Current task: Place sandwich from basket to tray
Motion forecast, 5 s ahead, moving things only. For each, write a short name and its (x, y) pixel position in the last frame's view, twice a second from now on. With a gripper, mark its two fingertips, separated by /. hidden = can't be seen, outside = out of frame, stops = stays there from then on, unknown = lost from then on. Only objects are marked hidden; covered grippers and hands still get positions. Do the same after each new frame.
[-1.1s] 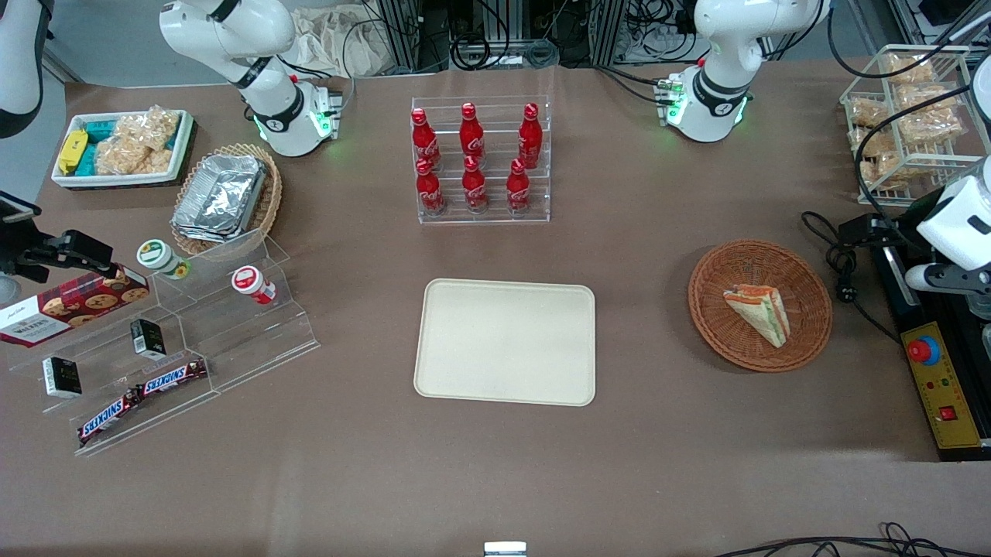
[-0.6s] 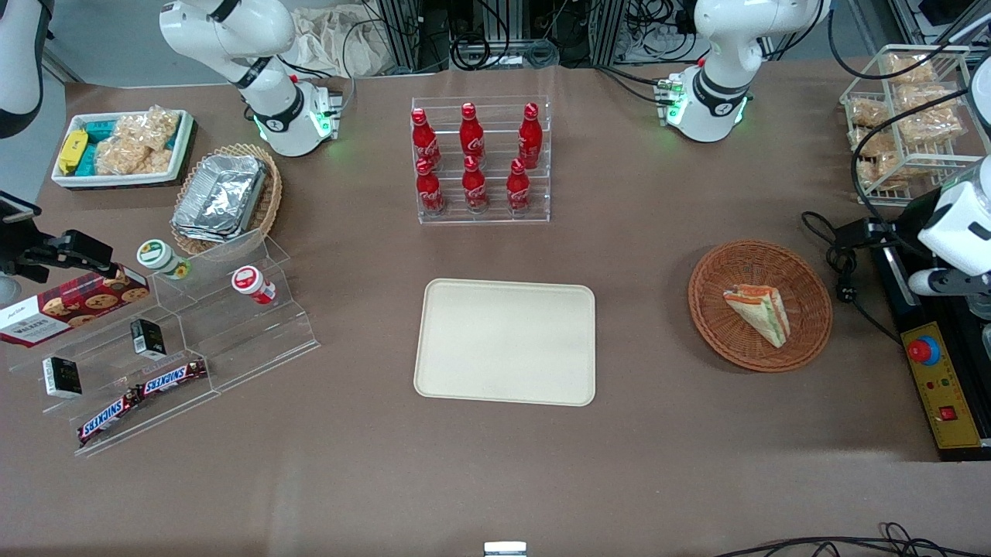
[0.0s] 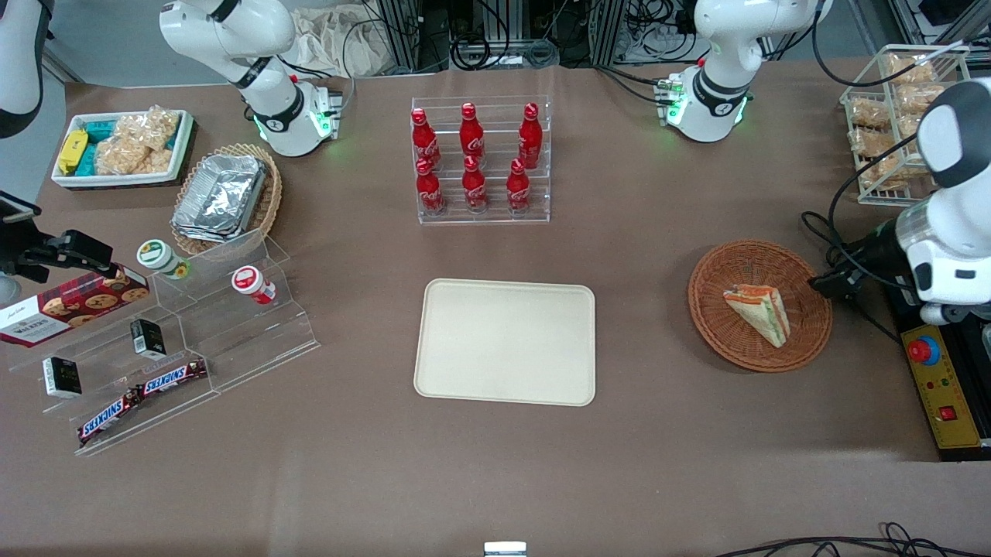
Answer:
wrapped triangular sandwich: (760, 313) (760, 313) (760, 313) (761, 313) (768, 317) (745, 314) (644, 313) hidden hidden hidden (568, 345)
right gripper: (810, 280)/(818, 292) (778, 301)/(789, 315) (756, 310)/(769, 324) (751, 315)/(765, 329) (767, 312)/(779, 328) (739, 308)/(753, 323) (614, 310)/(632, 318) (568, 334)/(588, 335) (605, 339)/(629, 341) (677, 337)/(703, 341) (728, 336)/(756, 342)

